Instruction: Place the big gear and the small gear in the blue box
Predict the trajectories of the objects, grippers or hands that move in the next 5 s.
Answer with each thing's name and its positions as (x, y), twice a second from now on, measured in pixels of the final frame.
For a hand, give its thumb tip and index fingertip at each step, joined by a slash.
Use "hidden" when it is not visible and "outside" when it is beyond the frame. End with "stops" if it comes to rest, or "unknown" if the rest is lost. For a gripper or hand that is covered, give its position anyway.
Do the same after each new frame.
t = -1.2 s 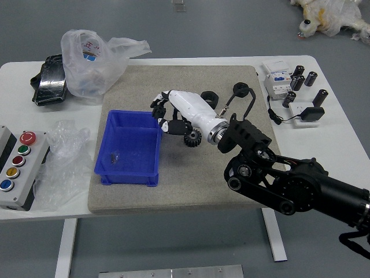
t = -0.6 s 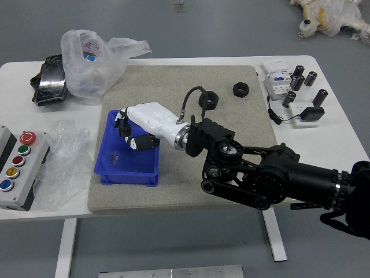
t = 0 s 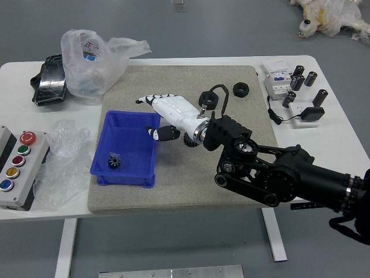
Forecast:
big black gear: (193, 137) (193, 137) (193, 139) (190, 134) (151, 128) (131, 138) (135, 144) stops
white and black robot hand: (146, 127)/(136, 102) (171, 137)/(169, 108) (182, 152)/(183, 124) (187, 144)/(186, 124) (150, 139)/(145, 116) (137, 147)/(124, 122) (169, 127)/(160, 101) (212, 86)/(214, 61) (306, 83)/(308, 63) (352, 87)/(348, 59) outside

